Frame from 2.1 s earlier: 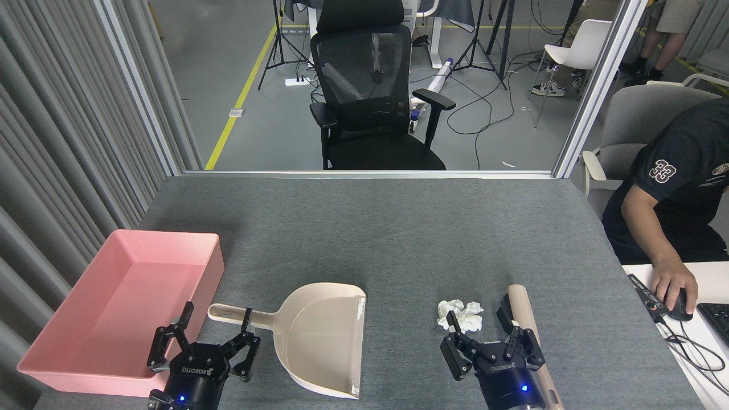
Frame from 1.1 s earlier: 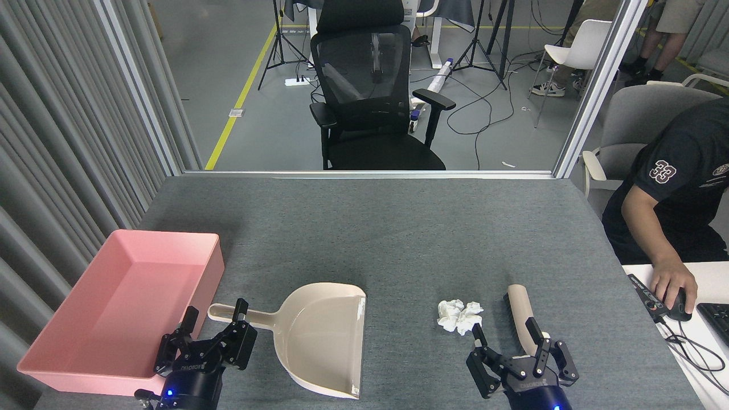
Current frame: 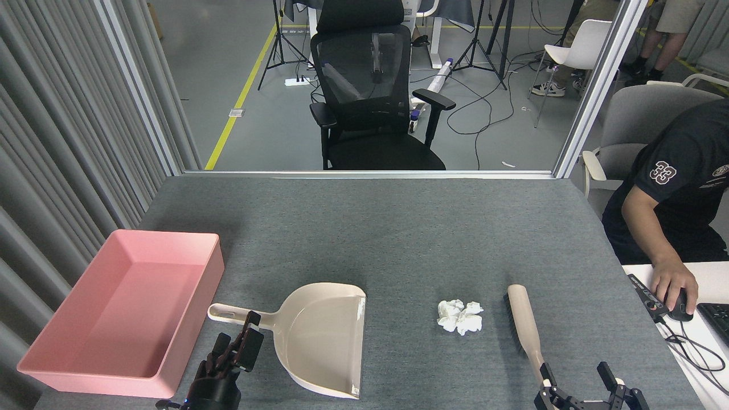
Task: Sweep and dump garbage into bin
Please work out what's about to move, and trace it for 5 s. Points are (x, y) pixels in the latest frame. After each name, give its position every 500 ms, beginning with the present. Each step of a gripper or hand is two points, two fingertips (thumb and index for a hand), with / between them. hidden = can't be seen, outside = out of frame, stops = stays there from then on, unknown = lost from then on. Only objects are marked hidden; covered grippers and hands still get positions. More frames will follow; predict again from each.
robot's left gripper: (225, 335)/(251, 314) (229, 329)/(254, 308) (226, 338)/(250, 316) (228, 331)/(251, 309) (220, 331)/(243, 308) (220, 326)/(243, 302) stops
robot's right gripper: (601, 361)/(548, 362) (602, 370)/(550, 371) (592, 373)/(540, 374) (589, 381)/(538, 382) (585, 386)/(535, 385) (585, 389)/(535, 388) (588, 391)/(537, 391) (589, 390)/(537, 390) (580, 390)/(528, 390) (581, 388)/(533, 388) (571, 386)/(539, 386)

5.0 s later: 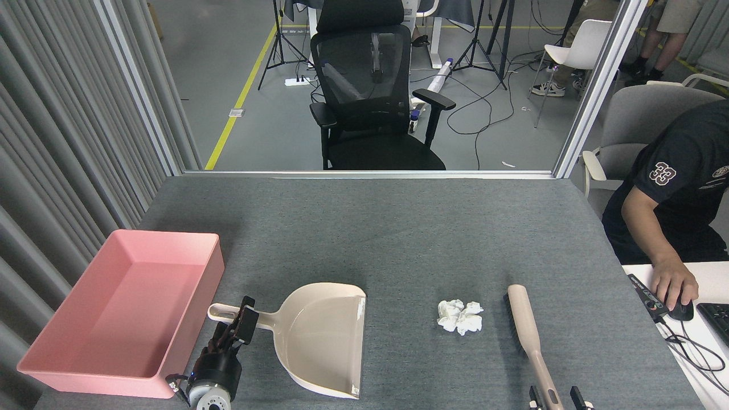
beige hand brush: (530, 341) (530, 341) (526, 342) (524, 341) (524, 339) (524, 338) (524, 338) (522, 338) (514, 339) (476, 342) (408, 339)
crumpled white paper ball: (450, 314) (450, 314) (450, 314) (450, 314) (450, 314) (450, 314) (450, 314) (450, 314) (448, 315) (434, 319) (379, 335)
crumpled white paper ball: (469, 319) (469, 319) (469, 319) (469, 319) (469, 319) (469, 319) (469, 319) (469, 319) (467, 319) (447, 319) (386, 313)
robot's left gripper: (223, 323)/(246, 299) (223, 324)/(246, 299) (223, 324)/(246, 299) (224, 326)/(246, 301) (227, 320)/(246, 299) (230, 320)/(246, 301) (230, 319)/(240, 306) (239, 312)/(244, 305) (241, 309)/(245, 304) stops
robot's right gripper: (572, 387)/(538, 386) (562, 387)/(541, 387) (550, 391)/(544, 391) (550, 390)/(544, 390) (551, 388)/(544, 388) (550, 388)/(543, 388) (550, 387)/(543, 387) (549, 386)/(542, 386) (544, 386)/(537, 386) (501, 389)/(495, 389) (441, 385)/(434, 386)

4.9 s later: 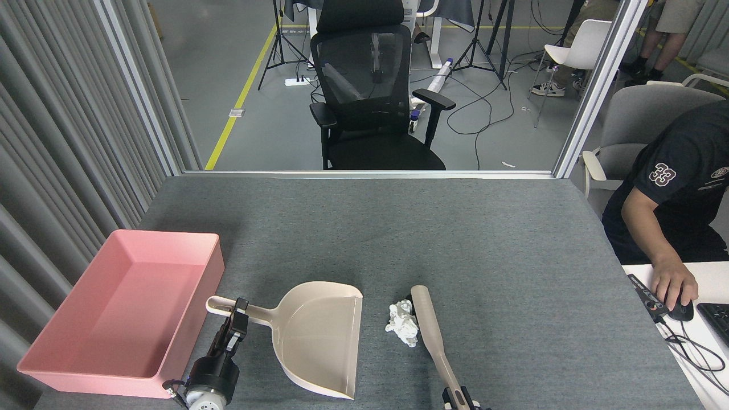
beige dustpan: (310, 335) (310, 335) (308, 335) (305, 334) (300, 329) (297, 319) (296, 311) (288, 296) (264, 280) (185, 273) (81, 272)
beige hand brush: (434, 343) (327, 326) (357, 299) (407, 328) (452, 336) (455, 340) stops
crumpled white paper ball: (401, 329) (308, 353) (304, 359) (302, 357) (297, 351) (297, 341) (296, 333) (288, 320) (264, 305) (189, 298) (88, 299)
crumpled white paper ball: (403, 313) (334, 312) (326, 311) (323, 311) (318, 308) (315, 298) (314, 289) (307, 274) (285, 257) (214, 249) (117, 249)
robot's left gripper: (237, 306)/(241, 301) (237, 306)/(240, 301) (235, 307)/(239, 302) (233, 308)/(235, 302) (228, 301)/(229, 295) (225, 299)/(225, 292) (222, 291)/(223, 285) (215, 275)/(216, 269) (199, 262)/(199, 255) (86, 254)/(85, 247) outside
robot's right gripper: (457, 388)/(451, 388) (350, 369)/(342, 371) (379, 347)/(370, 348) (421, 376)/(413, 376) (473, 382)/(463, 382) (479, 388)/(465, 388) (503, 396)/(454, 395) (527, 389)/(476, 385) (528, 375)/(477, 372) (529, 360)/(477, 357) (525, 348)/(474, 346)

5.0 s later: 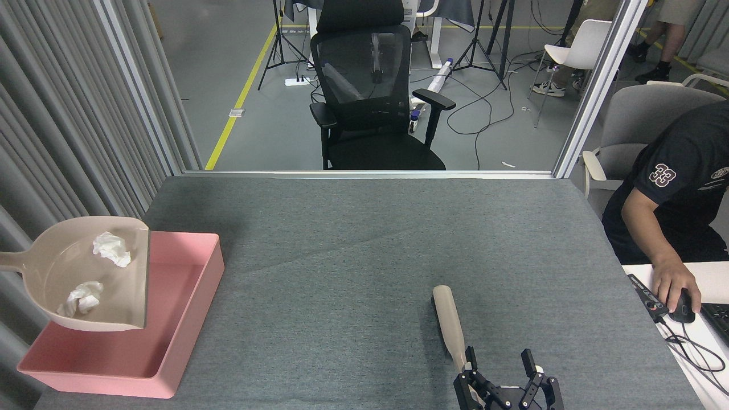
beige dustpan: (75, 272) (62, 270) (93, 224) (254, 258) (307, 286) (318, 302) (322, 314) stops
crumpled white paper ball: (82, 300) (118, 319) (160, 355) (165, 354) stops
crumpled white paper ball: (112, 249) (148, 272) (172, 285) stops
person's hand: (654, 290)/(671, 312) (653, 290)/(670, 311) (653, 290)/(670, 311) (653, 290)/(670, 311) (653, 290)/(670, 311) (653, 290)/(670, 311) (653, 290)/(670, 311) (653, 290)/(669, 309) (654, 264)/(667, 276) outside (708, 233)/(723, 247)
robot's left gripper: outside outside outside (183, 237)/(182, 230) (238, 271)/(237, 263) (246, 290)/(246, 283) (246, 301)/(245, 283) (250, 318)/(254, 291) (234, 329)/(244, 303) (218, 347)/(240, 329) (201, 324)/(248, 324)
robot's right gripper: (525, 348)/(474, 346) (523, 348)/(472, 347) (522, 349)/(471, 347) (524, 353)/(473, 351) (524, 354)/(473, 352) (523, 355)/(472, 353) (524, 356)/(473, 354) (525, 356)/(473, 354) (523, 356)/(472, 353) (512, 316)/(461, 316) (483, 288)/(433, 295)

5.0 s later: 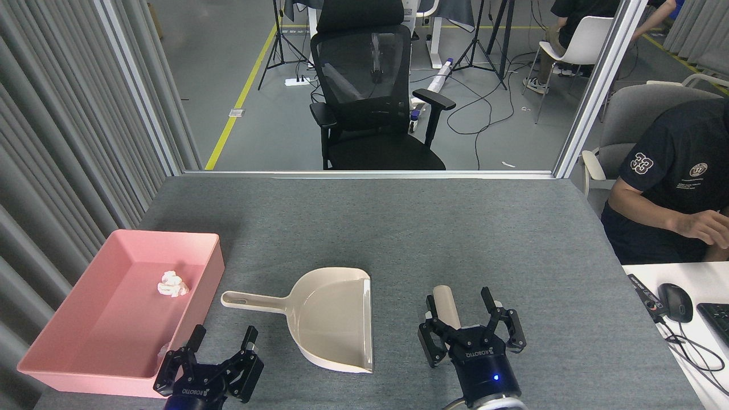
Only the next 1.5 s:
person's hand: (709, 232)/(723, 246) (649, 289)/(670, 306) (656, 296)/(677, 315) (656, 296)/(678, 315)
robot's left gripper: (201, 325)/(248, 325) (149, 319)/(202, 319) (117, 317)/(173, 313) (119, 317)/(174, 314)
robot's right gripper: (483, 288)/(433, 295) (482, 283)/(431, 290) (494, 303)/(444, 307) (496, 312)/(445, 315)

